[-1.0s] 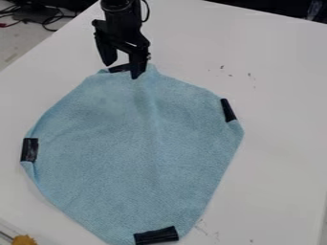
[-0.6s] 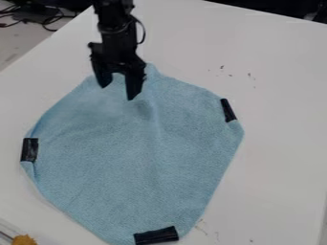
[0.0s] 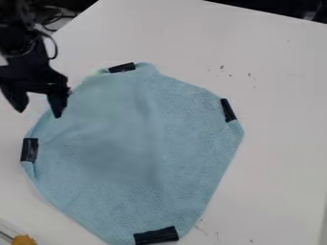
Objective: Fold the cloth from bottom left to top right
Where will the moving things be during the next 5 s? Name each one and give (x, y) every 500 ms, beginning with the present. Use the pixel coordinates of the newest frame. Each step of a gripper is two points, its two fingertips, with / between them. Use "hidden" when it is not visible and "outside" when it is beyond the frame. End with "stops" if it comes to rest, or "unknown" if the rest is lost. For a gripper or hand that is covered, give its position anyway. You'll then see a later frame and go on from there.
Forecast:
light blue cloth: (131, 151) (131, 151) (131, 151) (131, 151) (125, 151) (118, 151) (111, 151) (120, 149) (139, 147) (142, 143) (142, 143)
black robot gripper: (21, 113)/(57, 118) (1, 141)/(39, 142) (0, 148)/(33, 151) (0, 147)/(30, 155) (2, 141)/(26, 148) (5, 135)/(21, 140) (8, 129)/(16, 132) (40, 114)/(45, 116) (91, 93)/(97, 95) (107, 106)/(112, 108) (101, 103)/(122, 109)

